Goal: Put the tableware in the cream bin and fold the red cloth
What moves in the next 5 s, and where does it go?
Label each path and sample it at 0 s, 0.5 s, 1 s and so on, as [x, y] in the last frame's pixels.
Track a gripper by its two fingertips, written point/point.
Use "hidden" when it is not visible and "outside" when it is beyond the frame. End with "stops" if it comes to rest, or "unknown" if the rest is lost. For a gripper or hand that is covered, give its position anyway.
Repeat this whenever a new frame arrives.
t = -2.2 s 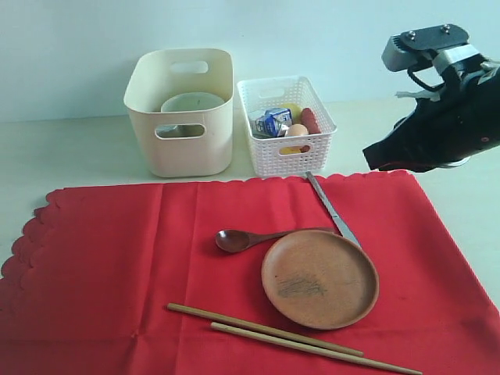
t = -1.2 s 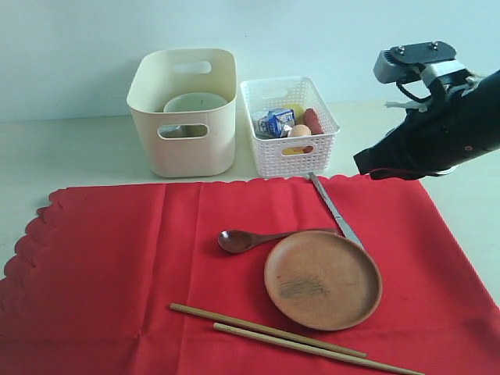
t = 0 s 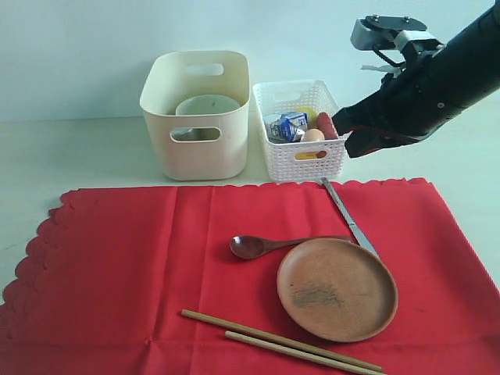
dark wooden spoon: [283, 245] [294, 248] [288, 245] [285, 243] [285, 243] [285, 243] [285, 243] [285, 243] [285, 243] [284, 233] [281, 217]
metal table knife: [352, 222] [363, 225] [357, 223] stops
round brown plate: [337, 290] [349, 295] [343, 291] stops
wooden chopstick: [281, 341] [292, 345] [287, 341] [283, 338] stops
robot's left gripper: outside outside outside outside outside [54, 184]/[60, 183] [174, 162]/[202, 190] [255, 183]/[274, 217] [289, 218]/[305, 254] [293, 227]/[304, 261] [304, 227]/[306, 232]
robot's right gripper: [350, 150]/[350, 150] [348, 153]/[348, 153] [348, 159]/[348, 159] [349, 159]/[350, 159] [352, 154]/[352, 154] [359, 157]/[359, 156] [365, 141]/[365, 141] [371, 157]/[372, 157] [388, 161]/[388, 161] [387, 163]/[387, 163] [382, 172]/[382, 172]

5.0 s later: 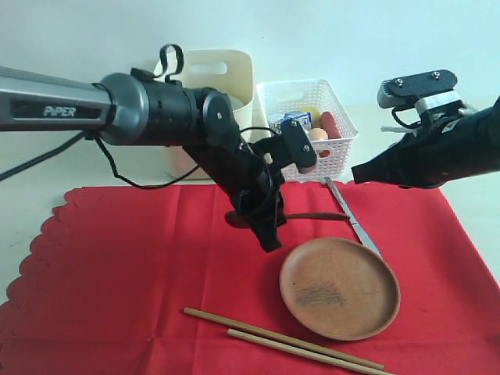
dark wooden spoon: [281, 217] [250, 129] [196, 61] [201, 55] hidden hidden hidden hidden hidden hidden hidden
robot's left gripper: [304, 227]/[306, 232] [274, 137]/[277, 142] [196, 39]/[201, 42] [224, 50]/[228, 52] [222, 59]/[256, 65] [163, 46]/[164, 46] [82, 7]/[82, 7] outside outside outside outside
robot's right gripper: [382, 172]/[382, 172] [368, 181]/[369, 181] [360, 172]/[360, 172] [363, 176]/[363, 176] [368, 180]/[368, 180] [368, 191]/[368, 191] [370, 170]/[373, 169] [363, 193]/[383, 188] [335, 215]/[354, 209] [337, 222]/[352, 217] [348, 215]/[354, 212]

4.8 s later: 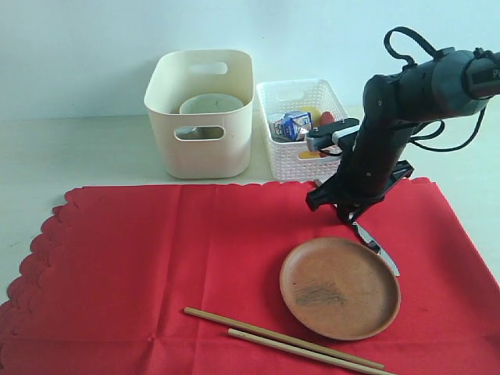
metal table knife: [357, 227] [362, 193] [268, 80] [247, 80] [226, 79] [209, 78] hidden hidden hidden hidden hidden
robot's right gripper: [344, 220]/[350, 218] [344, 183]/[351, 180] [257, 70]/[263, 68] outside [200, 44]/[204, 41] [206, 73]/[215, 64] [225, 63]/[238, 55] [306, 57]/[321, 51] [372, 119]/[380, 117] [398, 232]/[406, 229] [389, 258]/[416, 253]

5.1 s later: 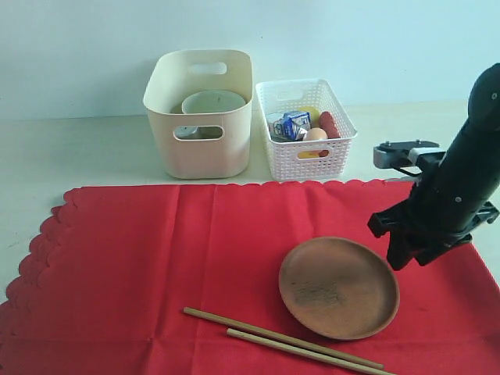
round brown plate: [340, 288] [340, 288] [335, 283] [329, 225] [277, 92] [240, 53] [224, 59] [215, 82] [208, 101] stops
robot's right gripper: [390, 262]/[418, 258] [364, 279]/[389, 280] [368, 275]/[381, 276] [373, 207]/[378, 206] [324, 58]/[329, 60] [290, 19]/[294, 21] [241, 36]/[246, 36] [237, 61]/[245, 59] [262, 32]/[270, 30] [289, 3]/[290, 3] [346, 30]/[346, 30]

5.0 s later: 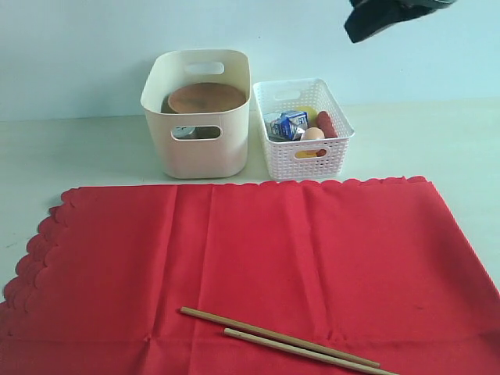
wooden chopstick: [283, 338] [283, 338] [283, 338] [283, 338] [283, 338] [283, 337] [280, 332] [264, 301] [212, 183] [163, 96] [184, 54]
wooden chopstick: [317, 355] [317, 355] [317, 355] [317, 355] [317, 355] [319, 354] [328, 350] [325, 315] [270, 170] [203, 73] [193, 33]
robot's left gripper: outside [87, 246]/[87, 246] [176, 255]/[179, 268] [268, 256]/[267, 314] [309, 297]/[300, 351] [315, 327]/outside [311, 345]/[308, 359] [303, 328]/[302, 335] [248, 197]/[248, 203] [181, 79]/[184, 84] outside
robot's right gripper: [353, 32]/[353, 32] outside outside outside outside outside stops

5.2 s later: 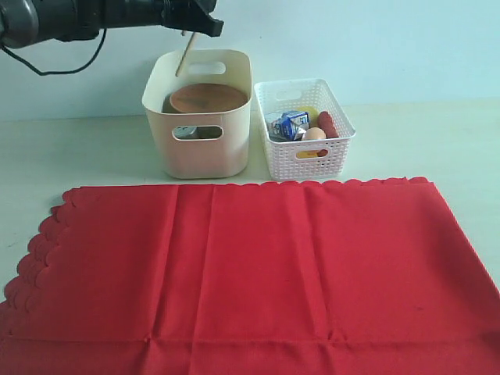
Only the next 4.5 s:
wooden chopstick: [193, 37] [192, 49] [187, 75] [175, 98] [167, 103] stops
wooden chopstick: [189, 17] [190, 32] [196, 65] [200, 95] [198, 100] stops
robot's left gripper: outside [224, 41]/[228, 43] [211, 62]/[217, 63] [182, 2]/[215, 6] outside [123, 23]/[124, 24] [110, 88]/[111, 88] [157, 219]/[158, 219] [69, 266]/[70, 266] [15, 278]/[35, 278]

